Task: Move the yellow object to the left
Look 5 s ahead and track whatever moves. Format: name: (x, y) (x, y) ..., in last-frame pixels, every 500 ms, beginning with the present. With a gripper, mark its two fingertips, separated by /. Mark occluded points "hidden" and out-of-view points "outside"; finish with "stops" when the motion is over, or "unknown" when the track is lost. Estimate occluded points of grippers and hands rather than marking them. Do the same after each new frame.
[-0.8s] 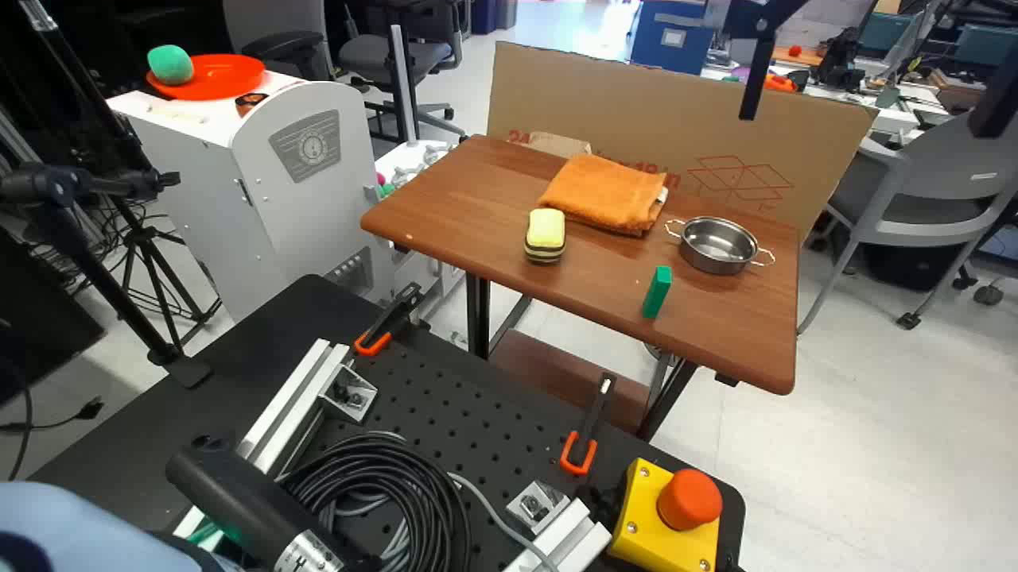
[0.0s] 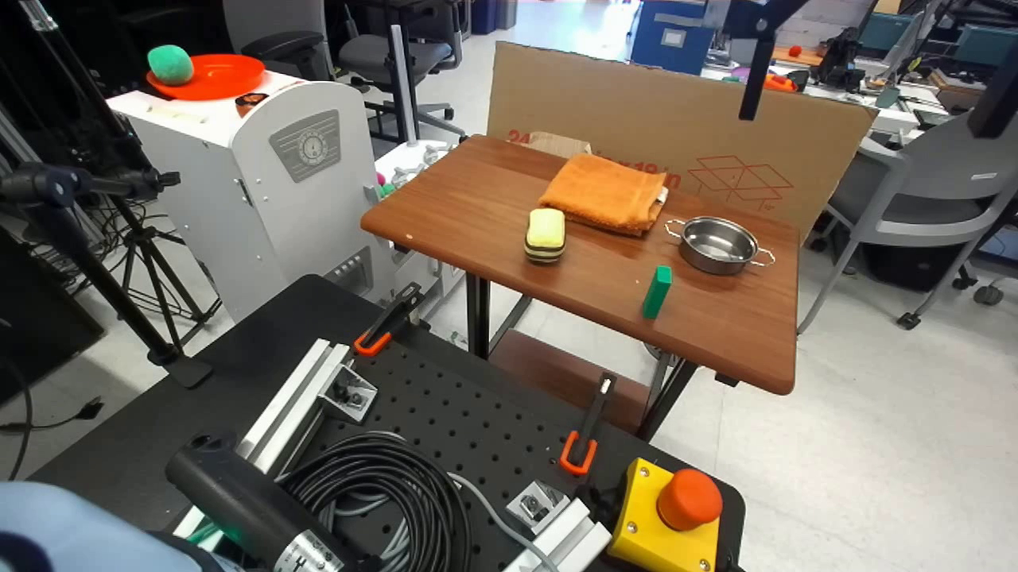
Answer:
yellow striped sponge: (546, 235) (546, 235) (546, 235) (546, 235) (546, 235) (546, 235) (540, 233) (508, 210) (424, 166) (408, 188) (417, 204)
gripper: (975, 131)/(759, 118) (975, 131)/(759, 118) (807, 189)/(659, 161) (623, 209)/(534, 184) (596, 224)/(520, 213) (583, 253)/(516, 246) (560, 252)/(516, 250) (530, 237)/(516, 237) (423, 175)/(412, 174) (417, 199)/(407, 198) (433, 223)/(413, 220)

